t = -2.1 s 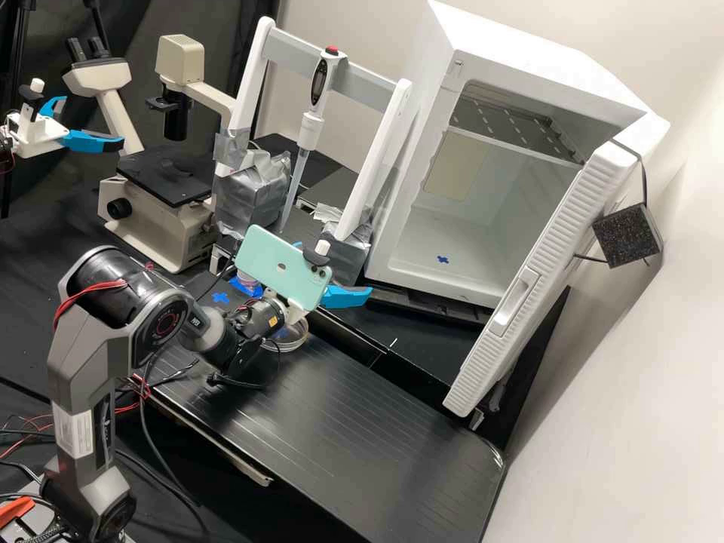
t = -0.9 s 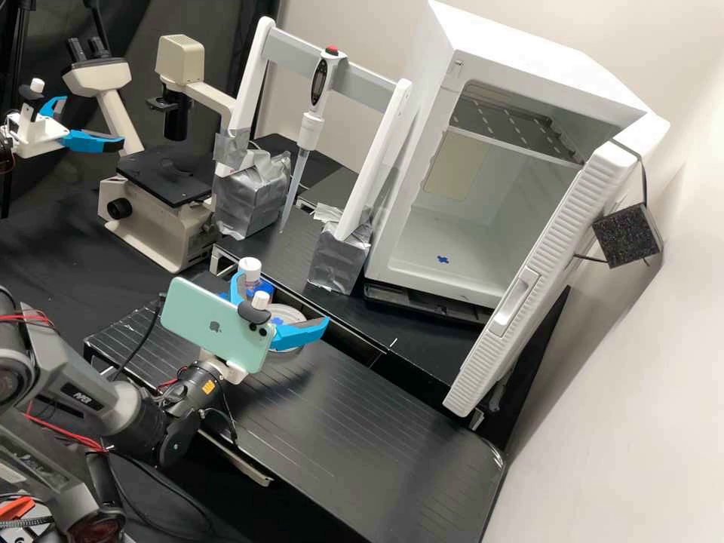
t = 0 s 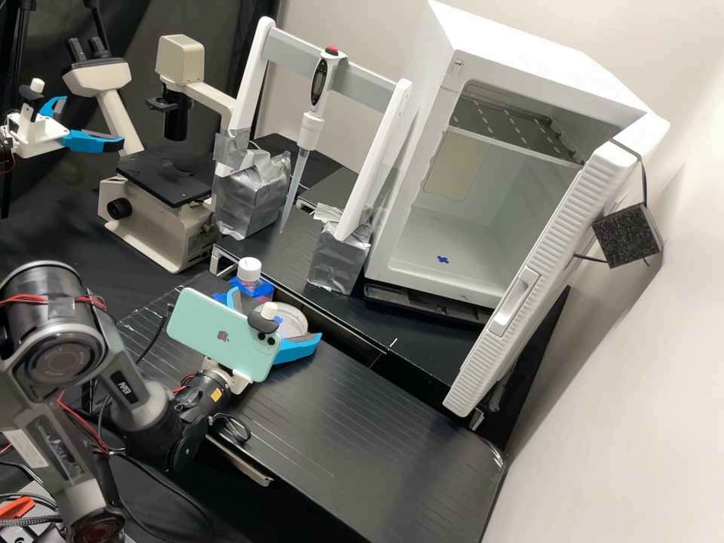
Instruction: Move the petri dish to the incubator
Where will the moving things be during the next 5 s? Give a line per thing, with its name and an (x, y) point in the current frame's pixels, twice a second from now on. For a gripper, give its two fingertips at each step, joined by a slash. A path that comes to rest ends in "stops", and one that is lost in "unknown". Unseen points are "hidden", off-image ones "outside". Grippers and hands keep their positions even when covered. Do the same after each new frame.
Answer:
clear petri dish with blue mark: (282, 327) (282, 327) (282, 327) (282, 327) (283, 326) (285, 326) (300, 331) (309, 329) (307, 320) (296, 327) (303, 334)
robot's right gripper: (317, 338)/(239, 295) (321, 340)/(243, 299) (321, 338)/(242, 302) (316, 331)/(259, 305) (317, 331)/(260, 304) (317, 331)/(261, 304) (331, 342)/(276, 311) (361, 347)/(311, 307) (342, 335)/(289, 296) (330, 337)/(276, 303) (337, 345)/(286, 310)

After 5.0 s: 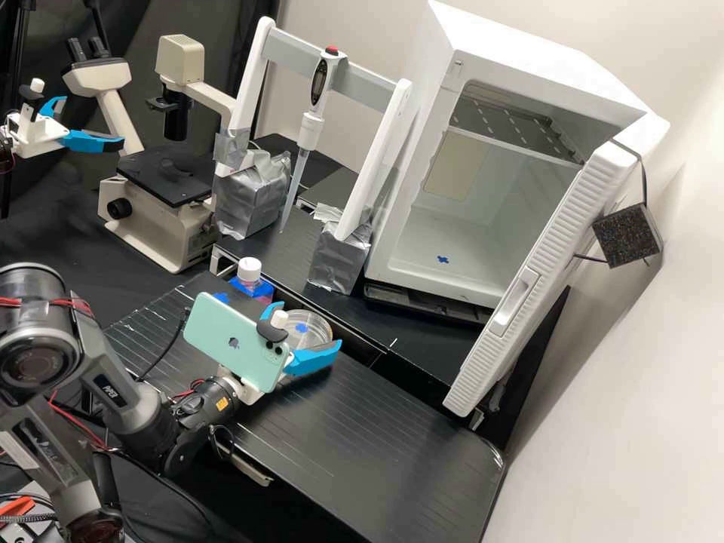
clear petri dish with blue mark: (303, 334) (304, 336) (301, 337) (301, 338) (301, 338) (301, 338) (303, 338) (303, 338) (329, 332) (393, 316) (429, 287)
robot's right gripper: (337, 345)/(286, 310) (344, 359)/(271, 311) (343, 357)/(269, 309) (338, 360)/(262, 315) (340, 367)/(266, 320) (334, 354)/(280, 321) (335, 355)/(282, 321) (335, 355)/(282, 321) (342, 360)/(291, 323) (421, 337)/(377, 291) (483, 294)/(439, 253)

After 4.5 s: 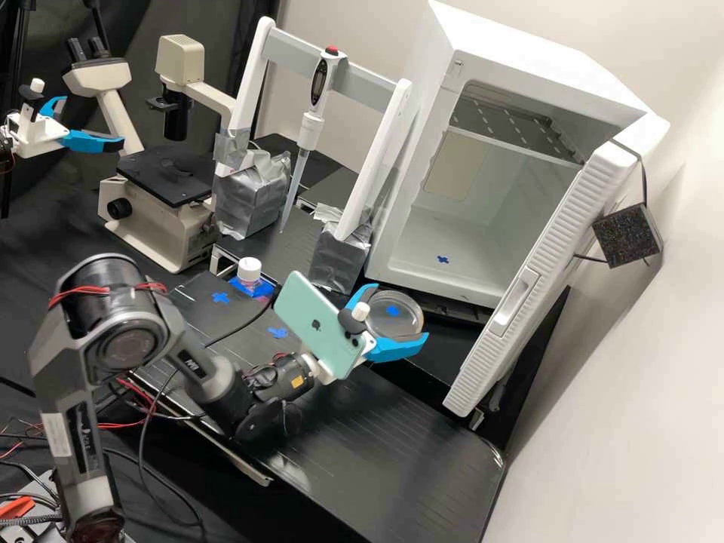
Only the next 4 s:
clear petri dish with blue mark: (393, 316) (429, 287) (451, 268) (450, 261) (448, 255) stops
robot's right gripper: (421, 337)/(377, 291) (483, 294)/(439, 253) (483, 276)/(438, 243) (487, 263)/(440, 234) (481, 261)/(434, 235) (488, 269)/(424, 233) (481, 271)/(415, 236) (482, 291)/(412, 250) (446, 331)/(381, 267)

